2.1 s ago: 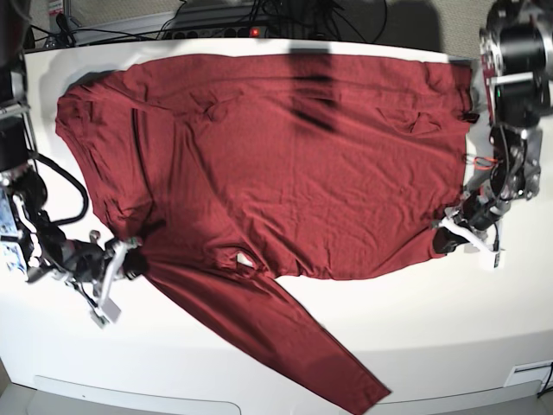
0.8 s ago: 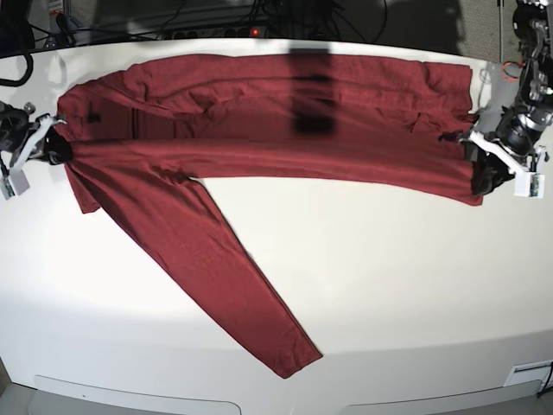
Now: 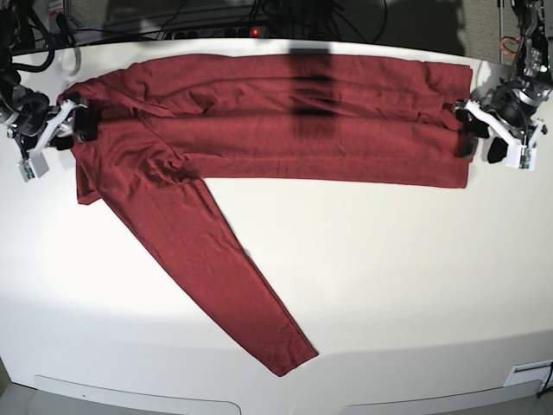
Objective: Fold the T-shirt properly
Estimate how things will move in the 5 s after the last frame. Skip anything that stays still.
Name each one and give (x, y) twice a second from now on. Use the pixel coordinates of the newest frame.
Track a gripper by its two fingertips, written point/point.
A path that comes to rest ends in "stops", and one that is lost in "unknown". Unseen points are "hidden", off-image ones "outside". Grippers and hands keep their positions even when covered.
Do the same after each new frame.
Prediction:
dark red long-sleeved T-shirt: (248, 147) (248, 147) (248, 147) (248, 147) (248, 147) (248, 147) (248, 146) (252, 141) (260, 132) stops
robot's left gripper: (484, 160)/(459, 154) (482, 167)/(457, 162) (475, 171)/(450, 166) stops
robot's right gripper: (96, 148)/(76, 158) (106, 255)/(84, 262) (174, 301)/(151, 308) (184, 288)/(162, 293) (190, 267)/(169, 274) (189, 265)/(183, 267) (182, 275)/(181, 275) (228, 265)/(227, 265) (273, 204)/(273, 205) (307, 170)/(306, 171) (326, 154)/(318, 164)

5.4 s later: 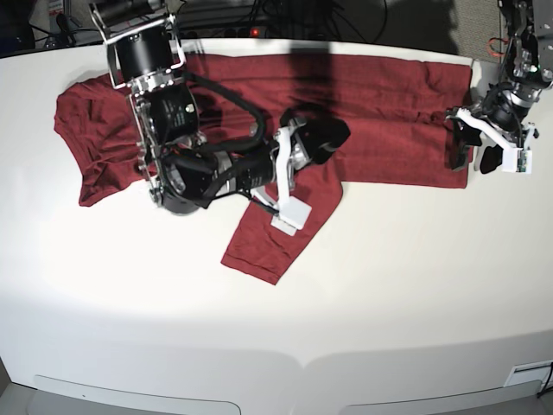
dark red long-sleeved T-shirt: (261, 131) (261, 131) (261, 131) (261, 131) (261, 131) (261, 131) (262, 125) (261, 120) stops
robot's left gripper: (476, 170)/(450, 166) (475, 171)/(450, 167) (474, 168)/(449, 164) (474, 168)/(449, 164) (474, 168)/(449, 164) (474, 166)/(449, 161) (474, 166)/(449, 161) (475, 169)/(450, 164) (475, 169)/(450, 164) (475, 169)/(450, 164) (458, 156)/(434, 152)
robot's right gripper: (343, 153)/(332, 170) (274, 242)/(256, 253) (243, 266)/(225, 272) (242, 266)/(224, 271) (253, 267)/(238, 271) (252, 266)/(250, 267) (353, 249)/(352, 249) (434, 202)/(433, 202) (439, 175)/(433, 180) (417, 280)/(400, 290) (249, 316)/(229, 323)

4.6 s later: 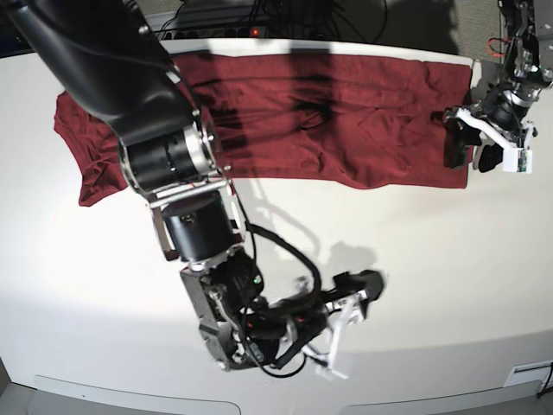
dark red long-sleeved T-shirt: (260, 119) (260, 119) (260, 119) (260, 119) (260, 119) (261, 119) (262, 119) (262, 119) (263, 119) (268, 120) (292, 124)
robot's left gripper: (474, 170)/(449, 166) (457, 152)/(433, 147) (446, 137)/(421, 132) (433, 133)/(414, 129) (426, 135)/(425, 135) (469, 164)/(468, 164) (485, 159)/(469, 154) (493, 161)/(474, 157) (468, 134)/(457, 132) (442, 129)/(436, 129) (490, 140)/(488, 139)
robot's right gripper: (387, 301)/(368, 312) (219, 305)/(199, 310) (152, 239)/(134, 241) stops

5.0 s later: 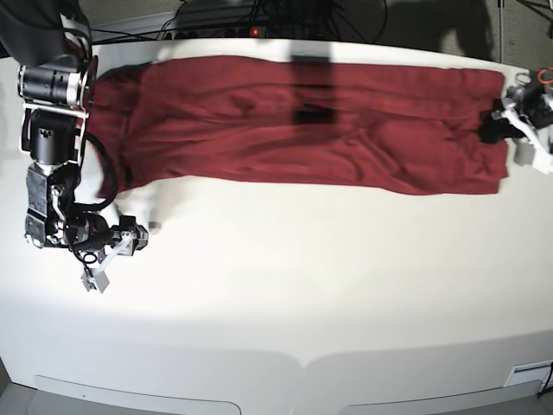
dark red long-sleeved T-shirt: (292, 124) (317, 126) (317, 126) (317, 126) (316, 126) (315, 126) (318, 129) (315, 131) (286, 128) (268, 127) (265, 126)
robot's left gripper: (490, 140)/(488, 139) (511, 145)/(509, 145) (537, 152)/(524, 147) (541, 129)/(529, 128) (529, 134)/(520, 135) (503, 127)/(495, 128) (513, 150)/(511, 150) (516, 144)/(515, 145) (414, 171)/(413, 171) (302, 133)/(301, 133) (269, 152)/(257, 140)

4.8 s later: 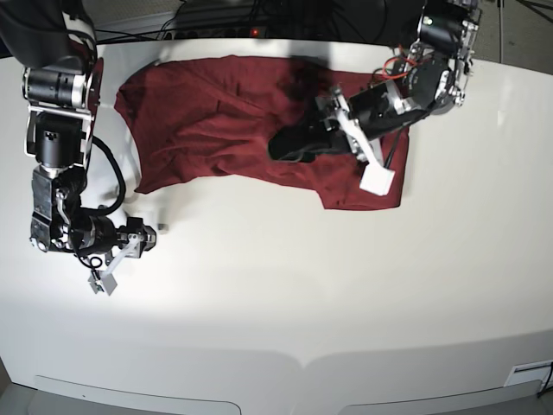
robot's left gripper: (280, 152)/(267, 145) (338, 174)/(319, 165) (373, 173)/(350, 166) (337, 153)/(314, 144) (287, 176)/(262, 167) (289, 194)/(265, 184) (309, 148)/(284, 136) (315, 151)/(292, 146) (299, 133)/(299, 133) (233, 121)/(233, 121) (273, 161)/(273, 161)
robot's right gripper: (162, 232)/(143, 234) (162, 233)/(144, 235) (163, 233)/(145, 235) (163, 233)/(145, 235) (163, 232)/(145, 235) (165, 230)/(148, 231) (164, 234)/(147, 235) (163, 243)/(146, 244) (162, 242)/(145, 243) (164, 244)/(146, 245) (133, 240)/(116, 241)

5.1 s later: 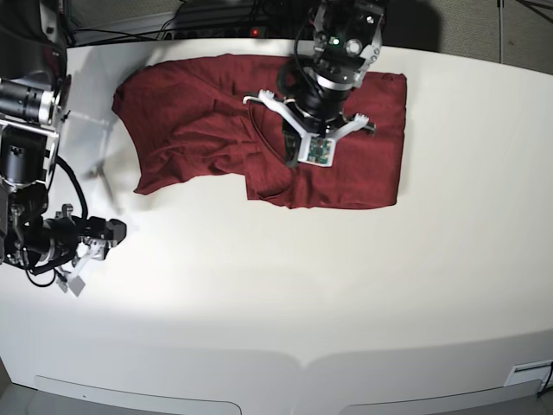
robot's left gripper: (283, 161)/(283, 161) (307, 171)/(307, 171) (286, 177)/(286, 177) (228, 167)/(228, 167) (320, 199)/(320, 199) (398, 194)/(398, 194) (411, 205)/(411, 205) (413, 202)/(410, 203) (414, 203)/(409, 203) stops
robot's right gripper: (127, 241)/(110, 241) (131, 241)/(115, 240) (131, 243)/(115, 242) (131, 242)/(115, 242) (118, 209)/(104, 207) (121, 174)/(109, 171) (134, 152)/(122, 151) (135, 159)/(124, 158) (148, 155)/(137, 155) (166, 142)/(155, 143) (201, 137)/(191, 141)

